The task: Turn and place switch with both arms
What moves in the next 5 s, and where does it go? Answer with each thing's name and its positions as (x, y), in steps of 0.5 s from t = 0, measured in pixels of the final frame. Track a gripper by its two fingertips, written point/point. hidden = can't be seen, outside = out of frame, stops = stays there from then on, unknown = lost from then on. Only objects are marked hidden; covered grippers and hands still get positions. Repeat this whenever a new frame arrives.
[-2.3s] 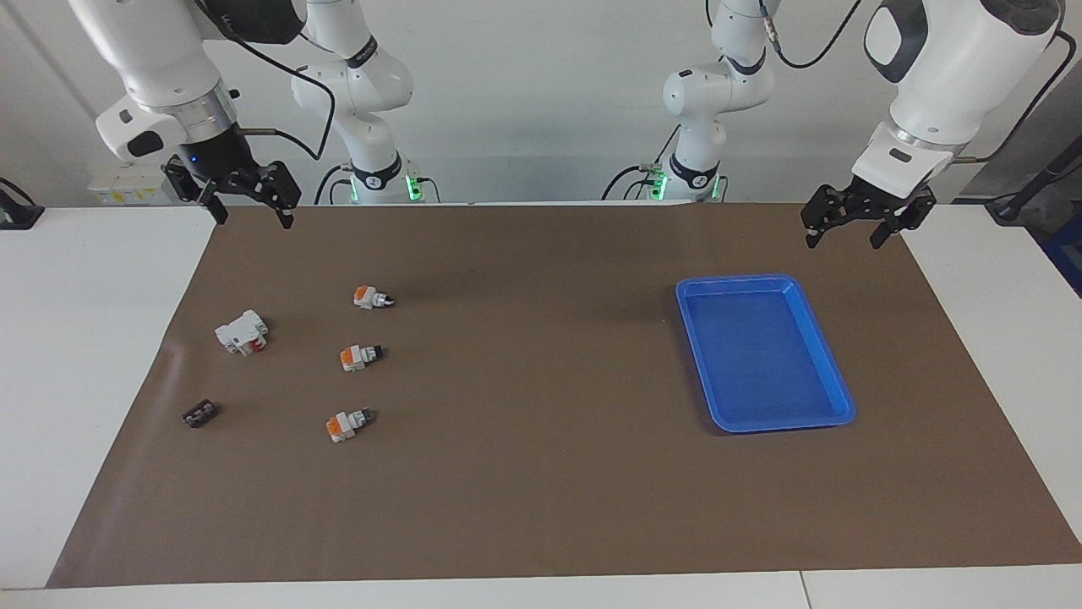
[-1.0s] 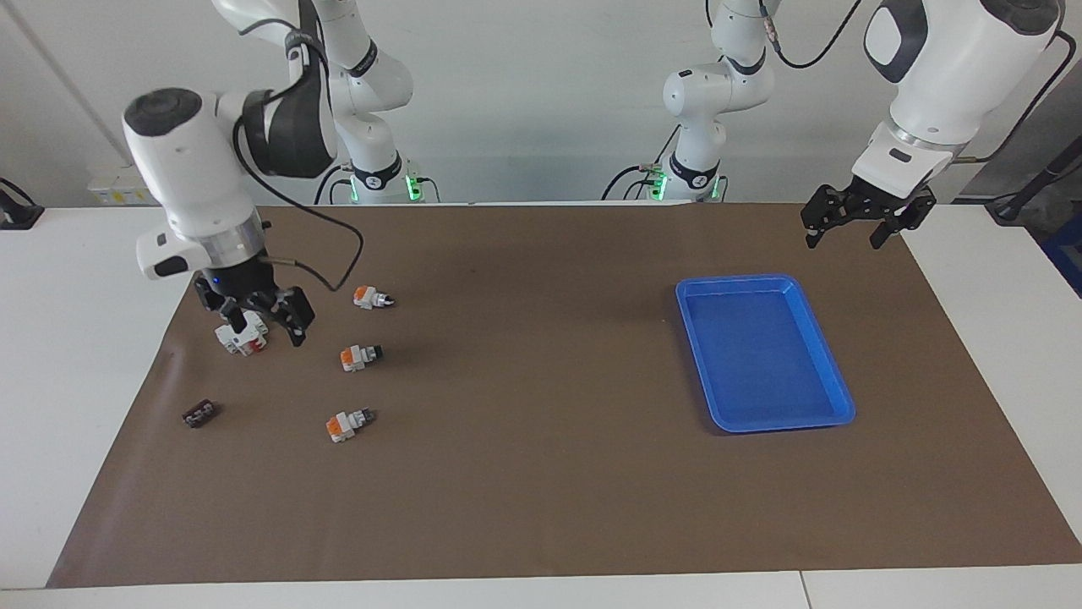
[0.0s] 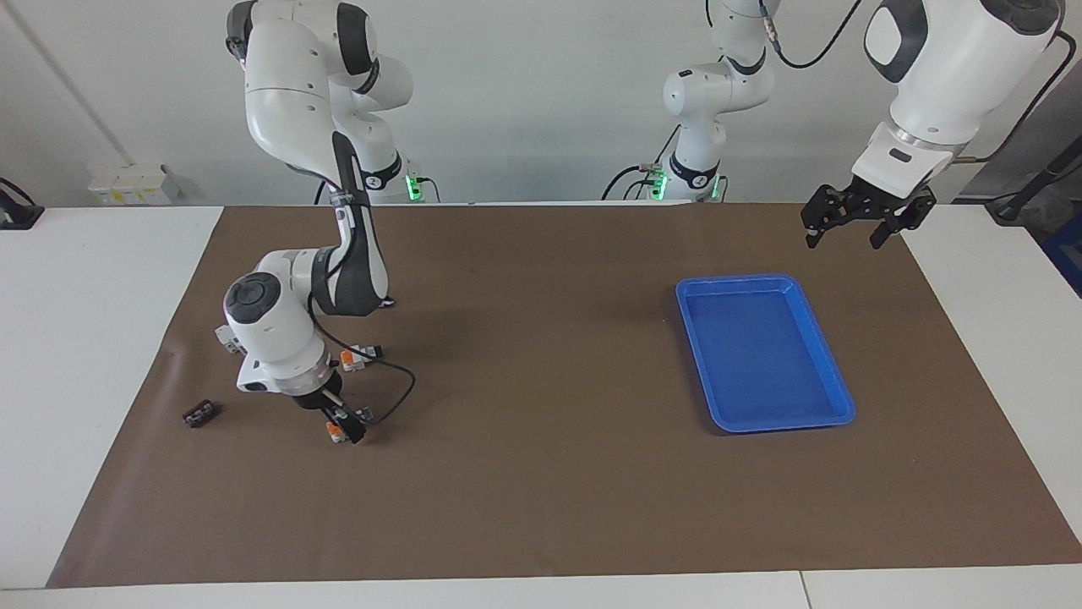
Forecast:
white and orange rotary switch: (348, 425) (345, 423) (348, 411) (379, 368) (464, 297) (590, 249) (622, 261) (624, 244) (624, 227) stops
robot's left gripper: (814, 243)/(874, 243) (814, 243)/(874, 243) (814, 243)/(874, 243) (814, 243)/(874, 243) (814, 243)/(874, 243) (800, 240)/(860, 241) (715, 218)/(763, 233) (678, 213)/(700, 221) (662, 211)/(672, 211) (652, 210)/(659, 205) (639, 219)/(643, 213)
robot's right gripper: (328, 411)/(357, 440) (331, 414)/(355, 440) (337, 414)/(350, 428) (373, 365)/(383, 379) (462, 293)/(464, 313) (594, 247)/(593, 267) (621, 263)/(622, 283) (626, 237)/(632, 256) (621, 224)/(627, 243) stops

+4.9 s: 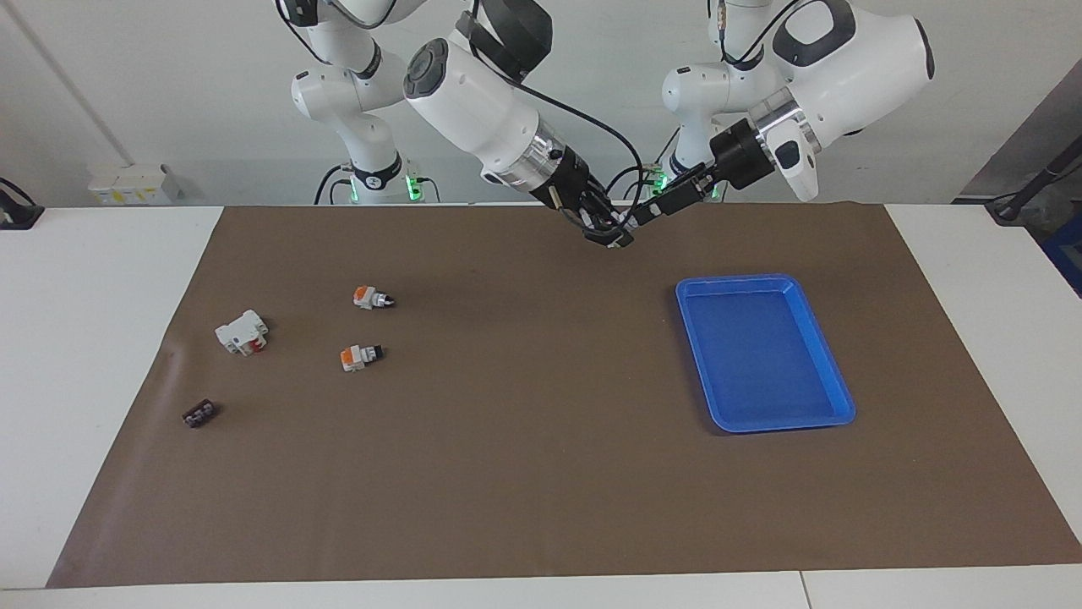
white and orange rotary switch: (624, 227) (621, 228) (617, 229) (611, 232) (610, 232) (610, 230) (610, 225) (610, 219) (620, 222) (692, 255) (764, 288)
robot's left gripper: (638, 218)/(643, 212) (639, 216)/(640, 214) (634, 215)/(635, 214) (626, 216)/(629, 216) (625, 214)/(628, 217) (623, 214)/(627, 218) (625, 209)/(628, 214) (627, 205)/(630, 210) (626, 203)/(630, 208) (704, 240)/(708, 243) (782, 274)/(787, 276)
robot's right gripper: (621, 224)/(628, 242) (619, 226)/(626, 244) (615, 226)/(621, 244) (609, 229)/(615, 247) (608, 229)/(615, 247) (608, 229)/(614, 247) (609, 224)/(616, 242) (611, 220)/(618, 238) (606, 211)/(621, 240) (552, 205)/(582, 230) (414, 248)/(465, 258)

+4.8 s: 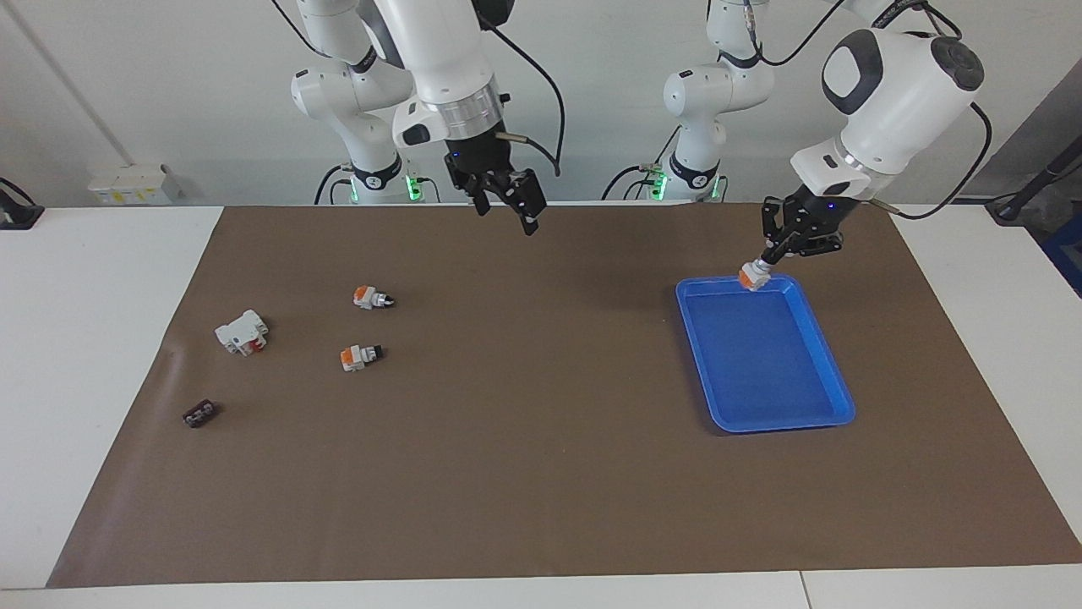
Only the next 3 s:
white and orange rotary switch: (756, 272) (774, 309) (756, 333) (742, 338) stops
robot's left gripper: (767, 257)/(772, 260) (784, 298)/(789, 299) (781, 304)/(804, 307) (749, 292)/(796, 297) (717, 244)/(767, 249) (749, 192)/(806, 195) (755, 242)/(807, 235)
robot's right gripper: (486, 214)/(530, 232) (333, 274)/(391, 280) (254, 240)/(315, 249) (242, 222)/(303, 231) (240, 223)/(301, 230) (241, 209)/(300, 215) (236, 210)/(296, 216)

